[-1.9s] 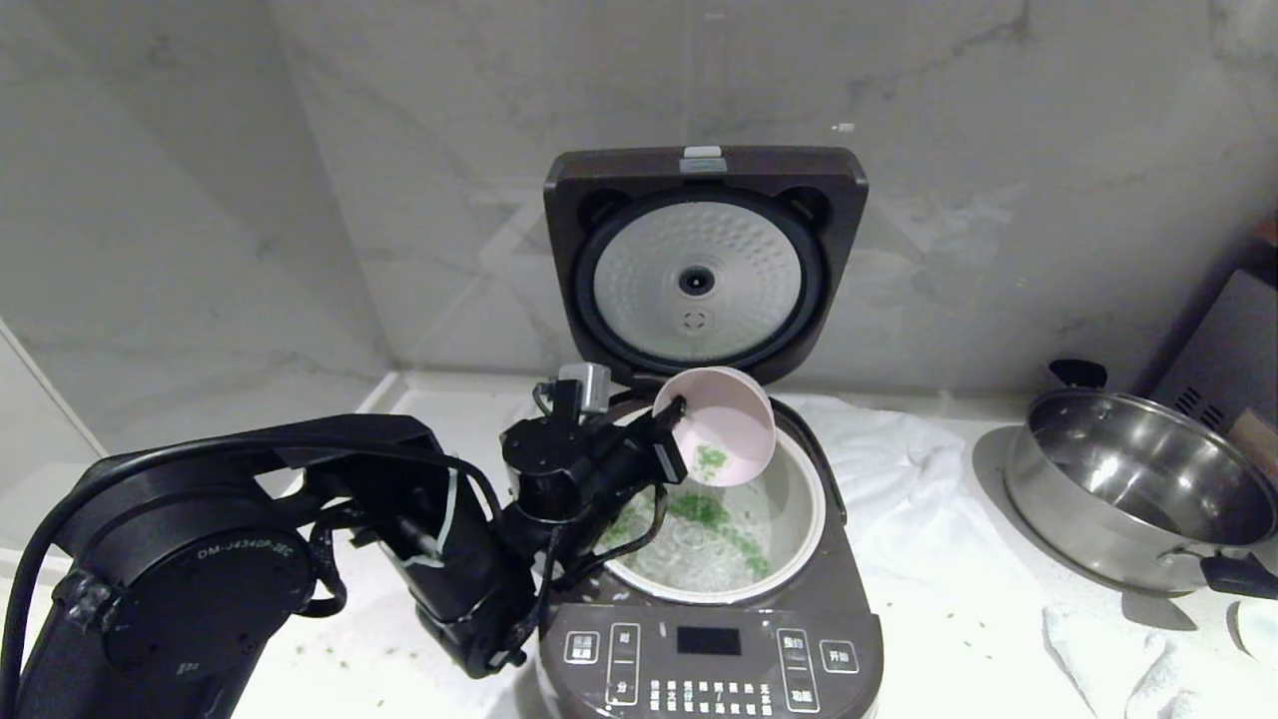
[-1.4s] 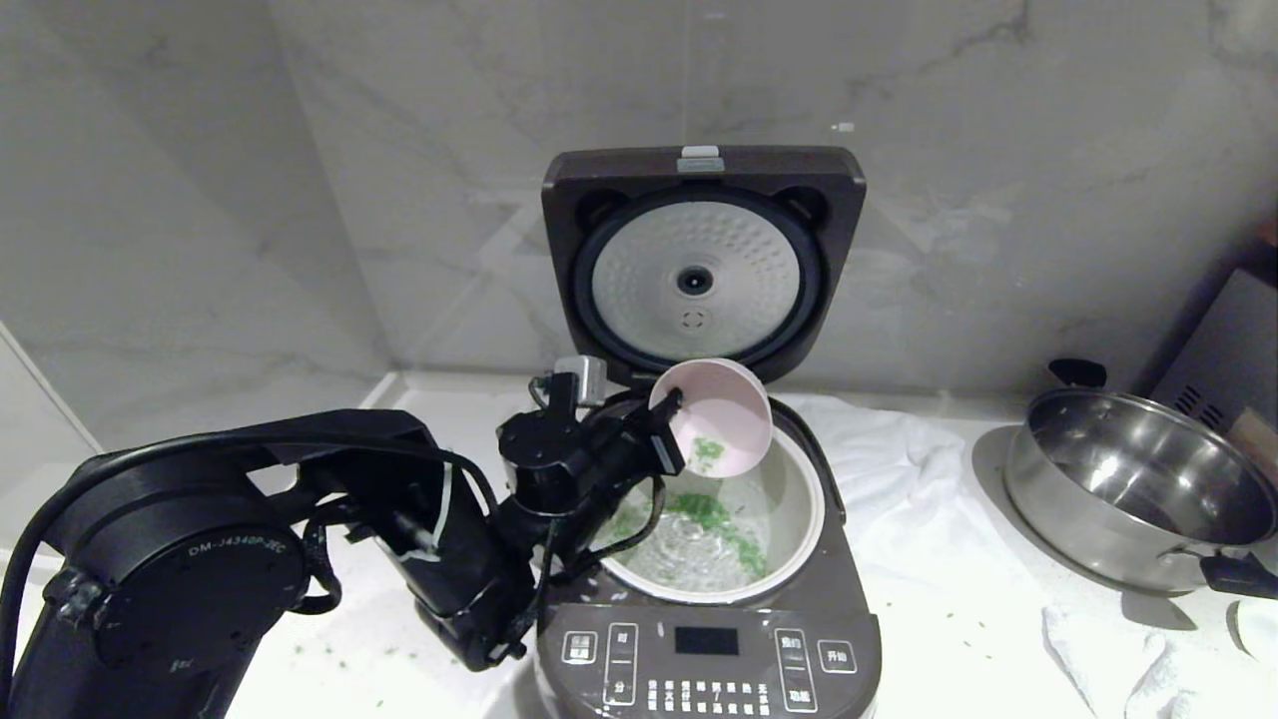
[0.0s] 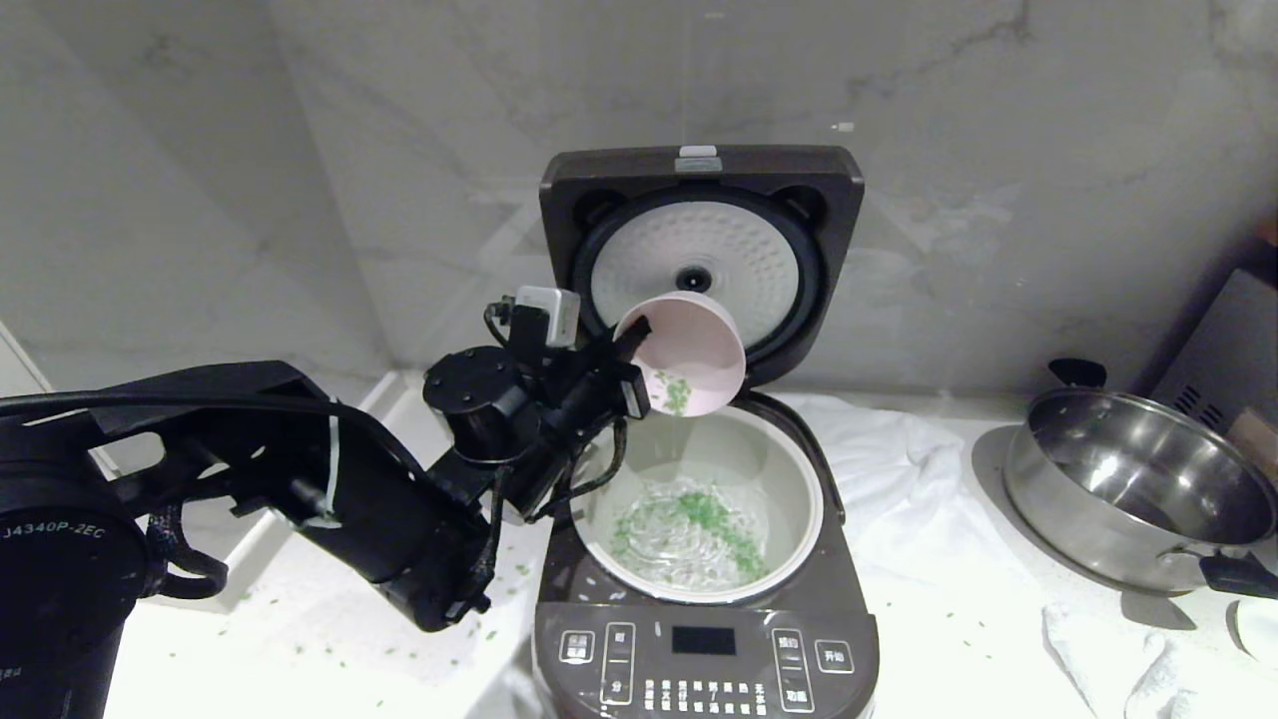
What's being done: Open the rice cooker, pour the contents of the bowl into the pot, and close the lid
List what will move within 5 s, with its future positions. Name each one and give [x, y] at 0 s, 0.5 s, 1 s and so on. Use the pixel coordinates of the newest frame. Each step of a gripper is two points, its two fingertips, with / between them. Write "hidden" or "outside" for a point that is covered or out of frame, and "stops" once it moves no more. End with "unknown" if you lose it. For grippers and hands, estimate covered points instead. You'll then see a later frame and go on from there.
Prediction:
pink bowl: [679, 354] [678, 356] [690, 359] [703, 370] [710, 343] [700, 379] [633, 379] [550, 401] [431, 464] [327, 530] [285, 602]
robot's left gripper: [632, 319]/[638, 320] [632, 306]/[638, 308] [648, 299]/[653, 304] [664, 322]/[670, 327] [643, 290]/[650, 291] [654, 336]/[661, 338] [580, 305]/[587, 306] [512, 367]/[519, 366] [387, 438]/[394, 436] [274, 547]/[282, 545] [252, 659]/[260, 656]

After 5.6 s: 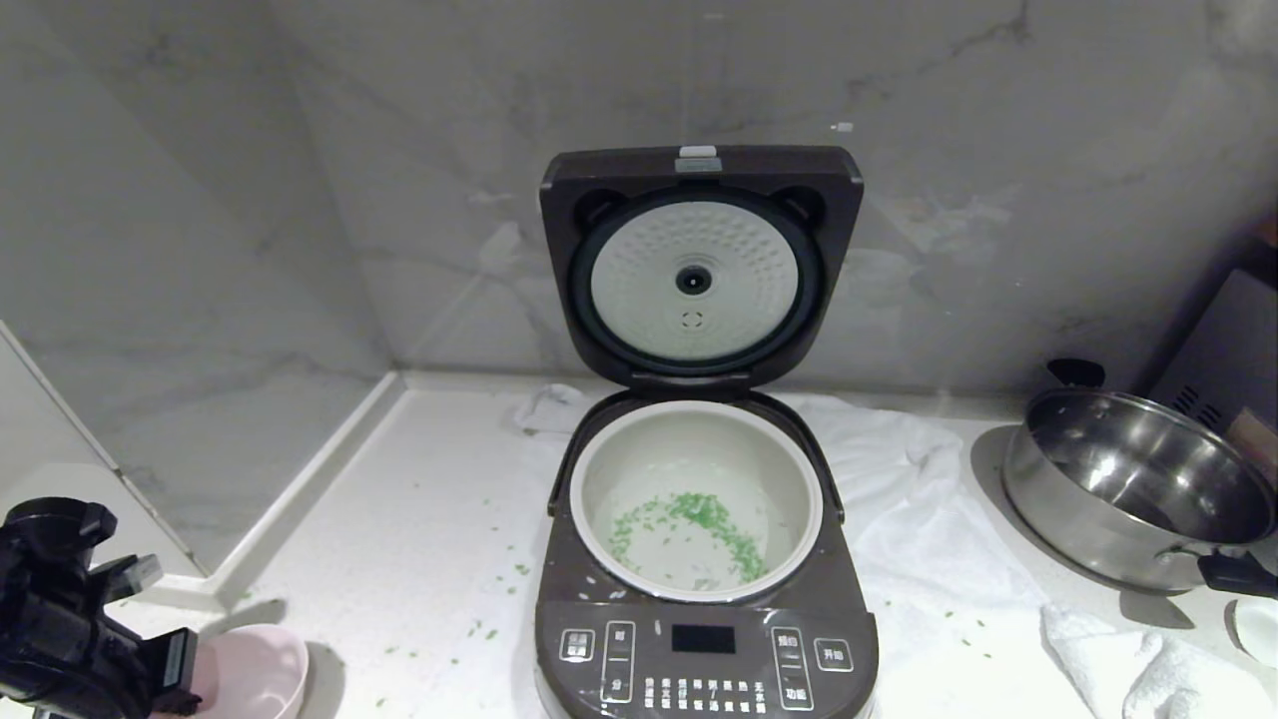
robot's left gripper: [185, 709]/[193, 706] [184, 714]/[203, 705] [150, 693]/[226, 656] [175, 594]/[270, 553] [234, 541]/[319, 511] [280, 490]/[286, 490] [203, 496]/[207, 498] [68, 559]/[73, 563] [37, 663]/[44, 667] [72, 707]/[81, 708] outside

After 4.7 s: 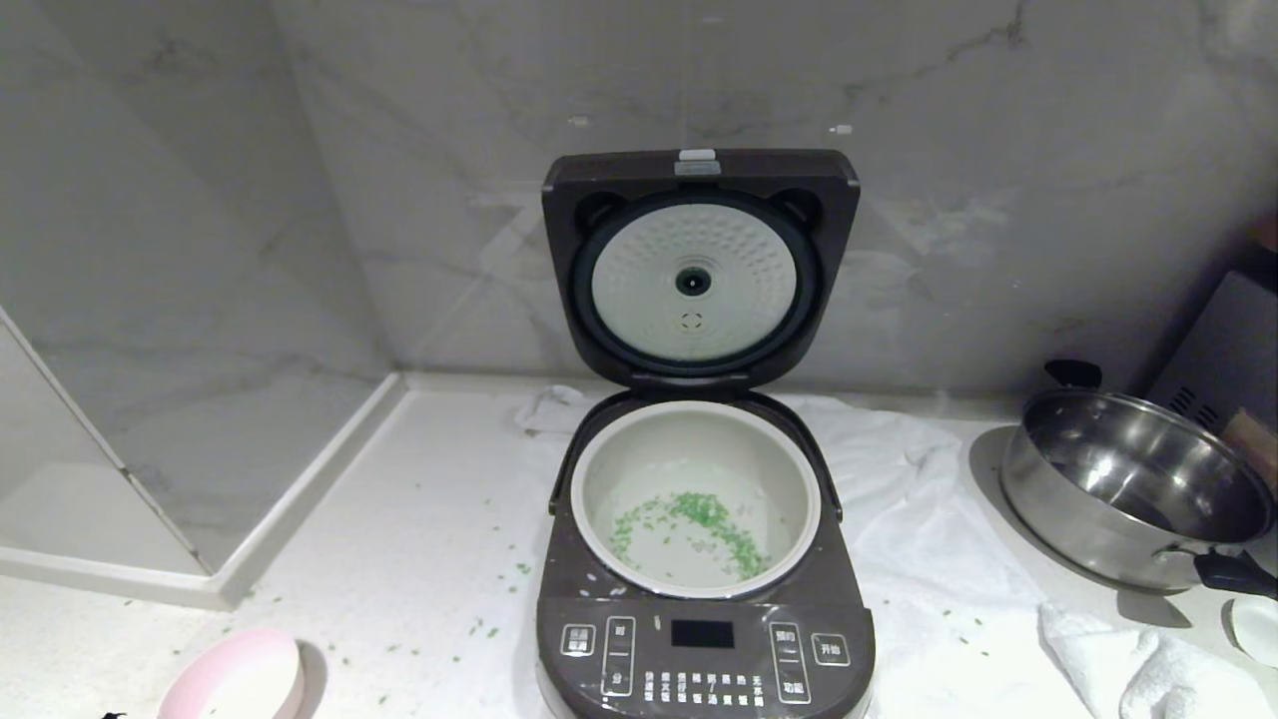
robot's right gripper: outside outside outside outside outside [1172, 63]/[1174, 64] outside [836, 82]/[838, 82] [803, 121]/[804, 121] [794, 139]/[795, 139] [799, 162]/[800, 163]

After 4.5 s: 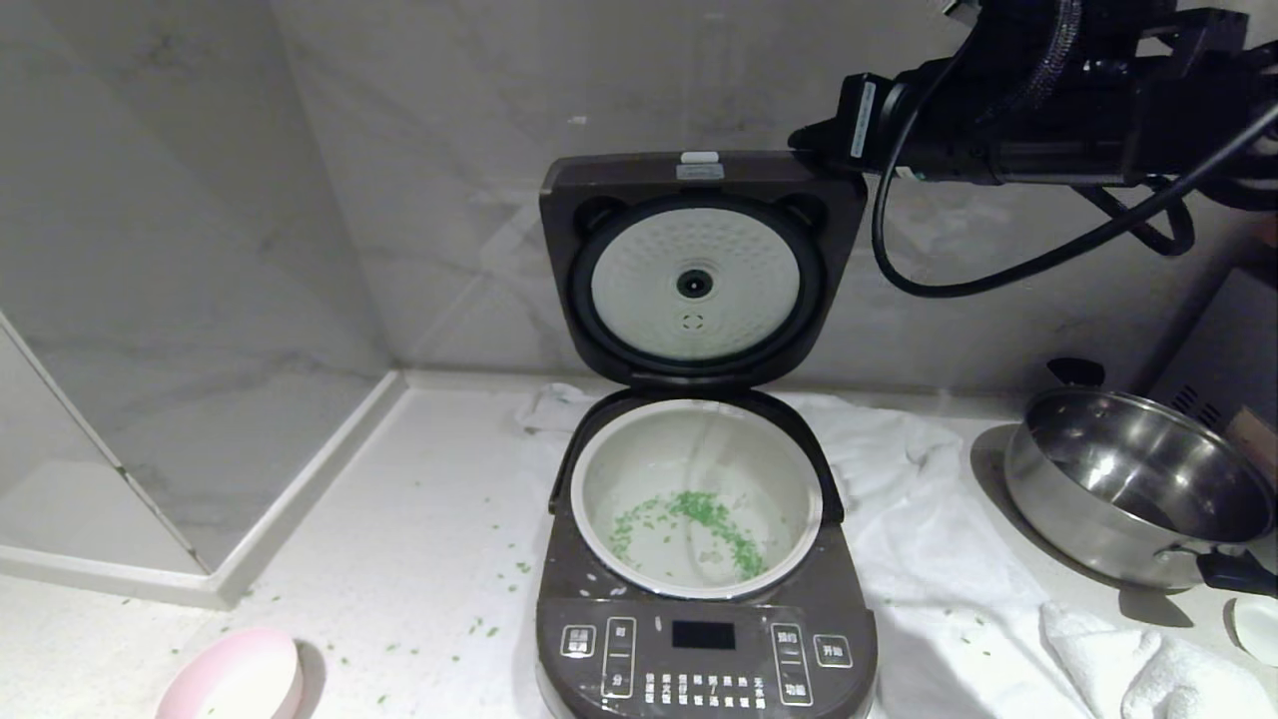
robot's right gripper: [796, 141]/[797, 141] [796, 165]/[798, 165] [801, 166]/[803, 166] [821, 151]/[823, 152] [861, 1]/[863, 3] [856, 17]/[857, 17] [814, 98]/[815, 98] [783, 127]/[785, 128] [789, 132]/[791, 133] [771, 152]/[773, 154] [793, 66]/[795, 67]

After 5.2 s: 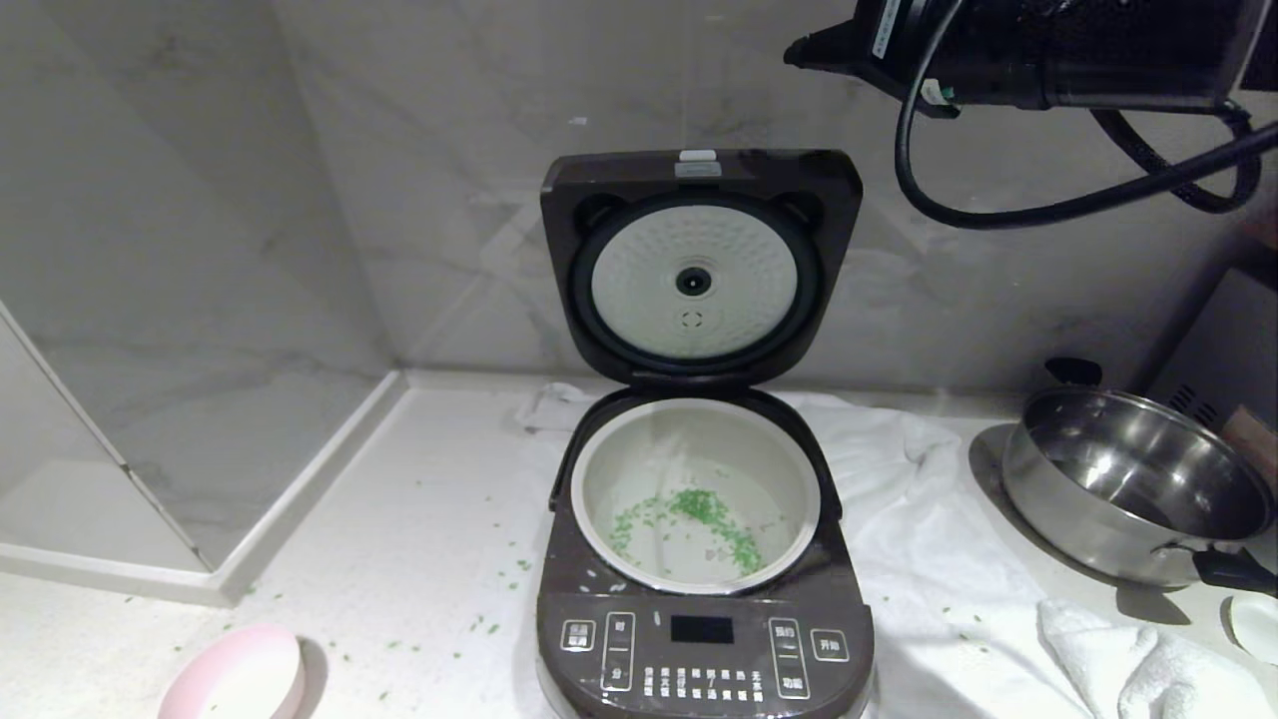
rice cooker lid: [699, 268] [699, 268] [699, 268] [699, 268] [699, 268] [699, 268] [699, 268] [694, 271] [695, 297] [698, 340] [699, 409]
robot's right gripper: [794, 56]/[796, 57] [786, 119]/[787, 119] [814, 105]/[816, 106] [949, 43]/[950, 45] [980, 78]/[979, 81] [932, 115]/[931, 117] [886, 153]/[885, 155] [829, 185]/[830, 187] [828, 212]/[828, 213] [814, 313]/[815, 314] [788, 369]/[789, 370]

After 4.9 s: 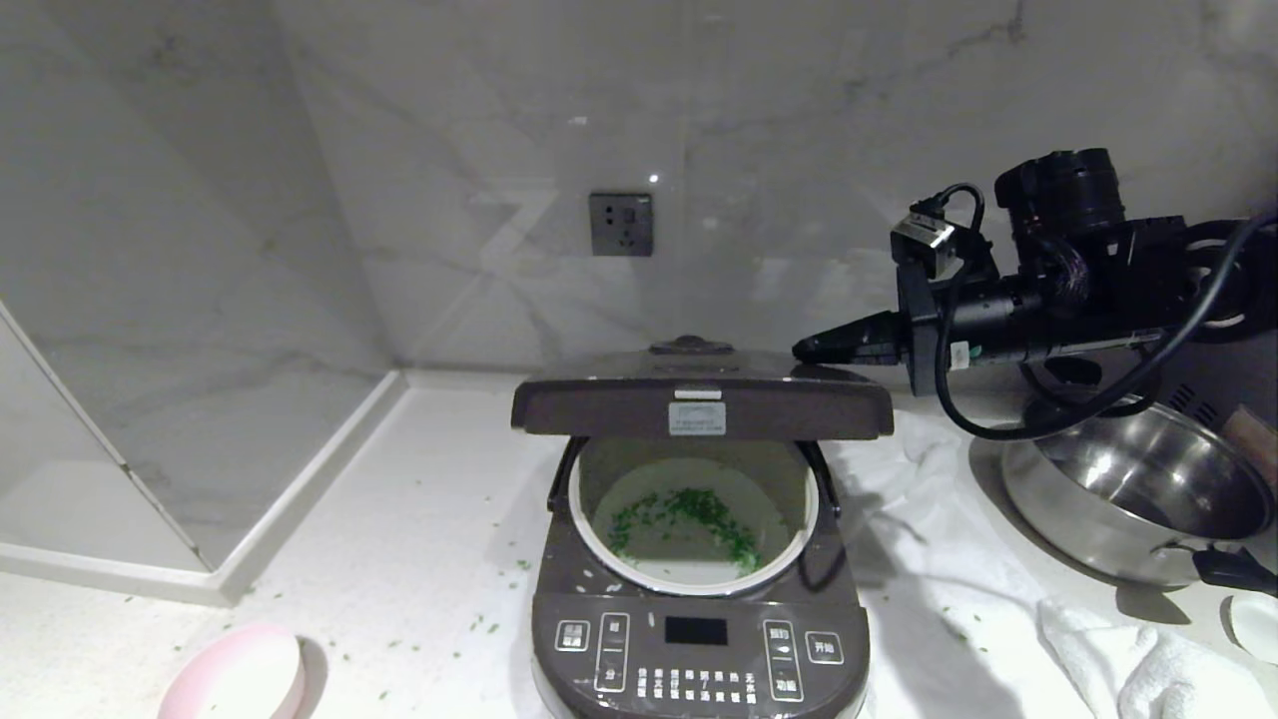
rice cooker lid: [699, 393] [698, 445] [696, 479] [695, 487] stops
robot's right gripper: [799, 352]/[799, 353] [777, 401]/[778, 402] [768, 450]/[769, 451] [759, 488]/[761, 488] [754, 511]/[755, 511] [772, 439]/[773, 440] [778, 437]/[779, 437] [794, 563]/[795, 563] [833, 629]/[835, 629] [835, 648]/[837, 648] [804, 618]/[806, 618]

